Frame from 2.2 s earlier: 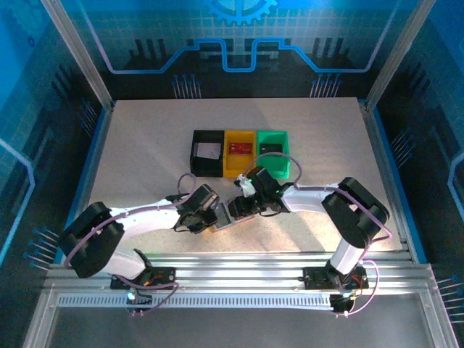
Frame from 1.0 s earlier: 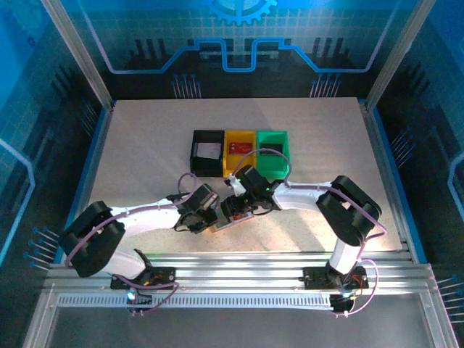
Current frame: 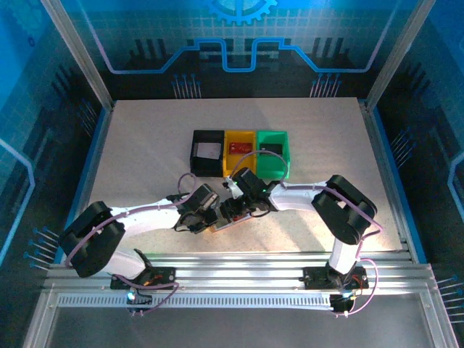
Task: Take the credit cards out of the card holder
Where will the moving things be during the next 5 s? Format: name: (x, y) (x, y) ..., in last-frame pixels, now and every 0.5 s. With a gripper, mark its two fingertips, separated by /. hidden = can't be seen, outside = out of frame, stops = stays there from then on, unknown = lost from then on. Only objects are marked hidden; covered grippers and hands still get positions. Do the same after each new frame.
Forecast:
robot's right gripper: (223, 213)/(228, 211) (224, 213)/(228, 212) (225, 212)/(227, 212) (224, 212)/(226, 212) (224, 213)/(226, 212) (224, 213)/(225, 213) (223, 214)/(225, 213) (218, 222)/(219, 222) (227, 217)/(230, 216) (235, 210)/(238, 210) (225, 207)/(228, 206)

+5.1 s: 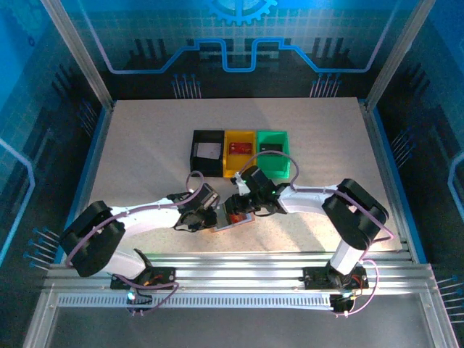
robot's right gripper: (226, 208)/(229, 208) (238, 209)/(241, 209) (227, 211)/(230, 210) (228, 215)/(232, 215) (228, 215)/(232, 214) (226, 215)/(230, 214) (226, 215)/(228, 214) (227, 216)/(228, 216) (228, 216)/(228, 216) (230, 217)/(230, 217) (235, 213)/(235, 213)

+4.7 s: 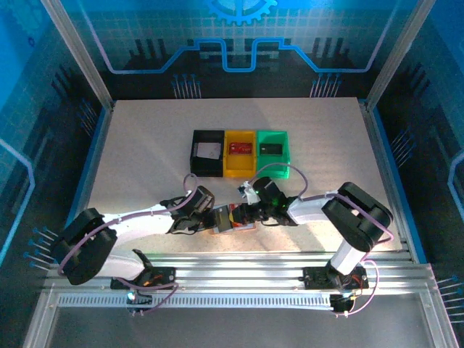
black credit card: (225, 218) (231, 213) (234, 211) (234, 215) (232, 219) (231, 221) (229, 220) (225, 214) (223, 206) stops
robot's left gripper: (209, 222)/(217, 218) (208, 221)/(218, 218) (206, 213)/(217, 209) (213, 205)/(224, 202) (222, 203)/(230, 202) (227, 207)/(230, 207) (226, 207)/(226, 207) (219, 202)/(219, 202) (215, 195)/(215, 195) stops
robot's right gripper: (231, 217)/(231, 217) (237, 211)/(237, 211) (244, 208)/(244, 208) (242, 212)/(242, 212) (240, 217)/(240, 217) (240, 217)/(240, 217) (240, 216)/(240, 216) (247, 207)/(250, 204) (249, 215)/(255, 212) (236, 212)/(241, 209) (233, 206)/(235, 204)

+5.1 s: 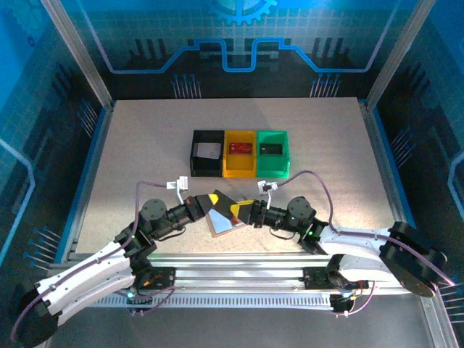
black credit card: (225, 205) (225, 197) (245, 173) (268, 161) (273, 148) stops
robot's left gripper: (215, 194)/(215, 194) (212, 192)/(213, 192) (193, 199)/(206, 192) (186, 210)/(205, 202) (185, 211)/(206, 204) (186, 211)/(206, 204) (186, 212)/(207, 205) (187, 213)/(207, 205) (187, 213)/(207, 205) (191, 219)/(210, 209) (207, 221)/(224, 211)
robot's right gripper: (232, 206)/(234, 205) (231, 202)/(231, 202) (261, 168)/(261, 168) (274, 160)/(274, 160) (277, 144)/(277, 144) (273, 141)/(273, 141) (272, 143)/(272, 143) (273, 143)/(277, 144) (275, 135)/(279, 135) (260, 131)/(268, 132) (255, 187)/(260, 188)

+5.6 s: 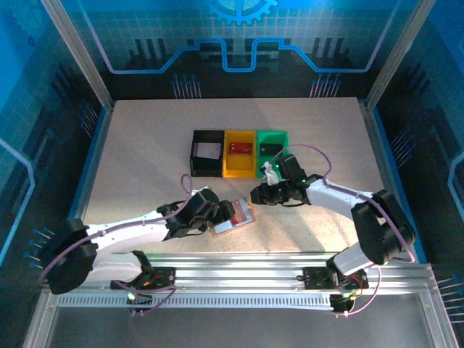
robot's left gripper: (216, 217)/(231, 207) (222, 213)/(235, 206) (226, 213)/(237, 205) (229, 213)/(238, 207) (230, 211)/(238, 206) (228, 215)/(237, 209) (230, 214)/(238, 210) (234, 212)/(236, 210) (232, 211)/(232, 211) (227, 209)/(227, 209) (224, 209)/(224, 209)

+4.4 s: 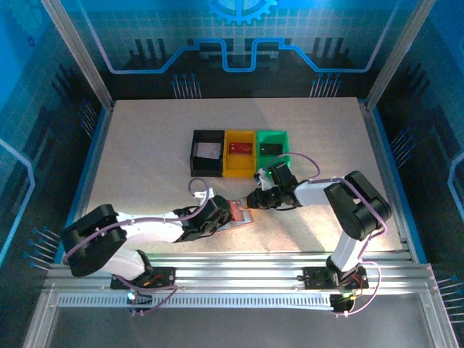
red credit card: (234, 211) (231, 212) (227, 216) (226, 217) (227, 216) (230, 212) (231, 211) (232, 210) (232, 209) (232, 210) (233, 221)
robot's left gripper: (228, 209)/(228, 209) (225, 210)/(225, 210) (220, 214)/(220, 214) (219, 215)/(219, 215) (221, 212)/(221, 212) (223, 210)/(223, 209) (224, 208)/(224, 208) (224, 208)/(225, 208) (225, 206)/(225, 206) (221, 205)/(221, 205) (220, 208)/(220, 208)
robot's right gripper: (246, 205)/(247, 205) (246, 205)/(247, 205) (246, 205)/(248, 205) (241, 206)/(246, 206) (238, 212)/(244, 213) (236, 207)/(241, 208) (235, 209)/(239, 210) (233, 210)/(235, 210) stops

